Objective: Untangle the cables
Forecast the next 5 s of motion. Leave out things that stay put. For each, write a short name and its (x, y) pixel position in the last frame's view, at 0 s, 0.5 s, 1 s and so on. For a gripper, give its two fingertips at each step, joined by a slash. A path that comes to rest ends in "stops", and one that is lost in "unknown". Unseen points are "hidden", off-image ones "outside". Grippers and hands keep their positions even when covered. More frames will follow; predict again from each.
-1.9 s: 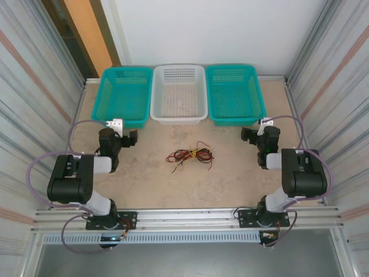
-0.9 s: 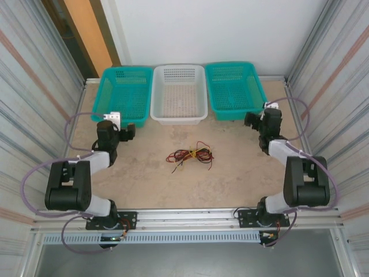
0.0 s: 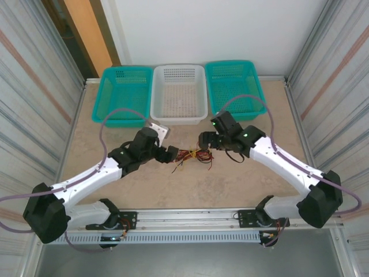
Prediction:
tangled multicoloured cable bundle: (191, 155) (191, 155) (191, 155) (192, 155) (196, 145) (189, 137) (185, 135) (184, 131) (186, 122) (196, 123) (209, 138)
yellow cable: (193, 154) (193, 154) (193, 154) (194, 154) (194, 145) (190, 136) (187, 133) (186, 128) (187, 121) (197, 122) (208, 132)
red cable: (190, 154) (190, 154) (190, 154) (191, 155) (194, 145) (187, 136) (183, 135) (182, 132) (183, 122) (193, 123) (207, 137)
robot's left gripper: (160, 141)/(175, 149) (155, 143)/(171, 148) (155, 143)/(172, 148) (155, 142)/(172, 146) (169, 139)/(184, 146) (175, 135)/(190, 143) (179, 133)/(191, 142) (185, 136)/(186, 137) (182, 125)/(184, 126) (192, 126)/(193, 128) (204, 142)/(204, 144)
robot's right gripper: (203, 141)/(221, 141) (187, 146)/(192, 146) (185, 146)/(198, 143) (191, 148)/(191, 148) (193, 138)/(193, 138) (194, 131)/(194, 131) (189, 130)/(190, 130) (191, 128)/(191, 128) (203, 127)/(203, 127) (222, 122)/(222, 122) (221, 112)/(221, 112)

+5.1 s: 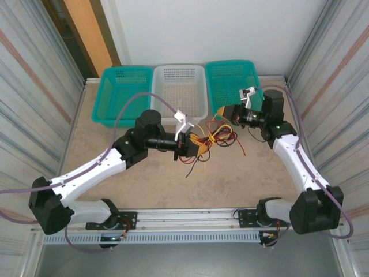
tangled multicoloured cable bundle: (212, 141) (219, 151) (213, 147) (201, 130) (190, 114) (193, 107) (202, 112) (206, 121) (211, 132) (218, 143) (221, 150)
yellow cable: (210, 134) (214, 141) (210, 137) (204, 123) (198, 116) (203, 116) (207, 116) (210, 120) (213, 126) (218, 131) (219, 131)
red cable: (209, 140) (217, 148) (211, 145) (198, 129) (187, 115) (190, 108) (199, 113) (204, 120) (209, 130) (216, 141) (218, 146)
robot's left gripper: (206, 147)/(206, 149) (211, 157)/(211, 160) (207, 152)/(207, 155) (198, 131)/(200, 132) (188, 118)/(190, 118) (190, 107)/(191, 107) (199, 117)/(199, 118) (204, 128)/(204, 130) (206, 137)/(206, 138) (211, 148)/(210, 150) (214, 154)/(214, 156)
robot's right gripper: (219, 111)/(219, 112) (210, 104)/(210, 104) (211, 100)/(211, 100) (216, 99)/(216, 99) (223, 123)/(223, 123) (236, 131)/(236, 131) (238, 131)/(238, 131) (237, 125)/(237, 125) (237, 120)/(237, 120) (237, 102)/(237, 102) (236, 93)/(236, 93)

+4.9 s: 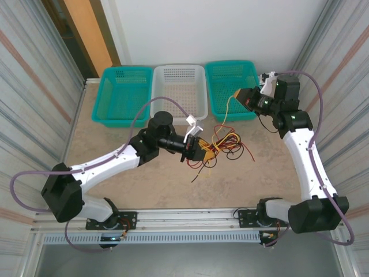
tangled multicoloured cable bundle: (220, 149) (222, 153) (221, 150) (214, 135) (204, 122) (194, 107) (183, 102) (179, 95) (194, 93) (210, 114) (220, 132)
yellow cable: (219, 132) (219, 130) (217, 127) (212, 113) (207, 106) (206, 102) (206, 103) (208, 102) (213, 103) (217, 110) (223, 113)
red cable: (217, 145) (219, 149) (218, 147) (211, 134) (201, 123) (191, 109) (181, 103) (177, 98) (192, 94) (208, 113) (217, 130)
robot's left gripper: (213, 154)/(213, 156) (216, 158)/(216, 160) (218, 158)/(218, 160) (214, 140)/(215, 141) (202, 125)/(203, 125) (190, 111)/(191, 110) (182, 106)/(182, 105) (176, 101)/(175, 100) (190, 100)/(189, 101) (200, 114)/(199, 116) (221, 147)/(220, 149)
robot's right gripper: (236, 94)/(236, 94) (229, 88)/(229, 88) (216, 81)/(216, 81) (219, 72)/(219, 72) (225, 73)/(225, 73) (237, 99)/(237, 99) (248, 111)/(248, 111) (255, 115)/(255, 115) (249, 120)/(249, 120) (247, 111)/(247, 111) (235, 82)/(235, 82)

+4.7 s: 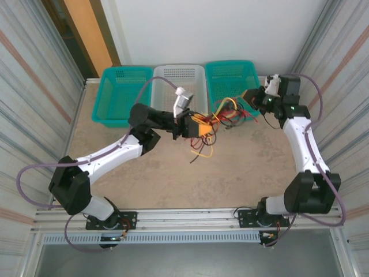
tangled multicoloured cable bundle: (216, 122) (222, 139) (226, 151) (213, 139) (189, 122) (175, 116) (156, 108) (157, 114) (194, 133) (198, 152) (201, 168)
yellow cable: (219, 113) (226, 113) (232, 112) (230, 103) (227, 96) (240, 92) (255, 87) (282, 92) (280, 90) (263, 93) (239, 98)
red cable: (214, 121) (219, 137) (222, 148) (209, 137) (185, 123) (172, 116) (153, 108) (154, 114) (190, 131) (195, 148) (198, 163)
robot's left gripper: (212, 128)/(211, 130) (221, 155)/(220, 156) (219, 157)/(219, 158) (213, 147)/(214, 148) (189, 129)/(191, 129) (174, 118)/(175, 117) (148, 112)/(149, 110) (146, 111)/(147, 110) (188, 135)/(190, 135) (194, 146)/(202, 150) (192, 118)/(200, 128)
robot's right gripper: (243, 96)/(243, 96) (234, 73)/(234, 73) (244, 53)/(244, 53) (251, 43)/(251, 43) (278, 56)/(278, 56) (309, 67)/(309, 67) (323, 69)/(323, 69) (335, 64)/(335, 64) (333, 62)/(333, 62) (325, 59)/(325, 59) (279, 58)/(279, 58)

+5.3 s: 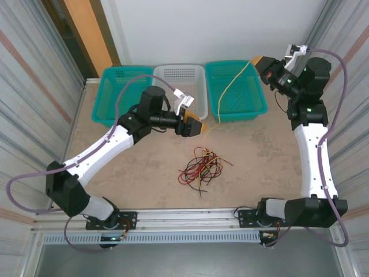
yellow cable: (220, 104) (218, 101) (217, 99) (218, 99) (206, 94) (183, 89) (160, 89) (137, 90) (128, 90) stops
robot's left gripper: (199, 120)/(206, 128) (202, 129)/(207, 134) (203, 133)/(208, 136) (205, 137)/(205, 137) (187, 143)/(188, 143) (138, 96)/(139, 96) (130, 89)/(130, 89) (120, 92)/(126, 89) (118, 92)/(126, 86) (151, 106)/(160, 105) (180, 151)/(188, 151)
robot's right gripper: (255, 60)/(255, 60) (248, 58)/(248, 58) (249, 55)/(249, 55) (250, 54)/(250, 54) (296, 50)/(297, 61) (263, 63)/(267, 73) (237, 98)/(243, 105) (237, 111)/(243, 117) (234, 120)/(242, 127) (202, 152)/(214, 154) (212, 152)/(222, 155)

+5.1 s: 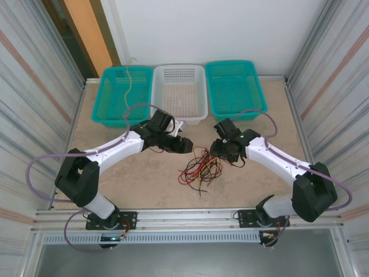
red cable: (198, 163) (198, 163) (198, 162) (199, 140) (197, 118) (193, 94) (192, 82) (196, 88) (199, 90) (190, 93) (194, 93)
robot's left gripper: (185, 150)/(193, 150) (189, 151)/(197, 151) (195, 152)/(196, 152) (199, 125)/(200, 125) (190, 105)/(190, 105) (179, 72)/(180, 72) (182, 67)/(182, 67) (188, 77)/(188, 77) (187, 79)/(187, 79) (182, 81)/(182, 81) (182, 82)/(182, 82)
robot's right gripper: (214, 152)/(224, 156) (218, 156)/(225, 158) (211, 153)/(221, 155) (205, 145)/(220, 148) (214, 139)/(227, 143) (208, 144)/(218, 147) (213, 113)/(226, 114) (199, 91)/(210, 90) (204, 87)/(204, 87) (208, 86)/(210, 86) (197, 84)/(200, 84)

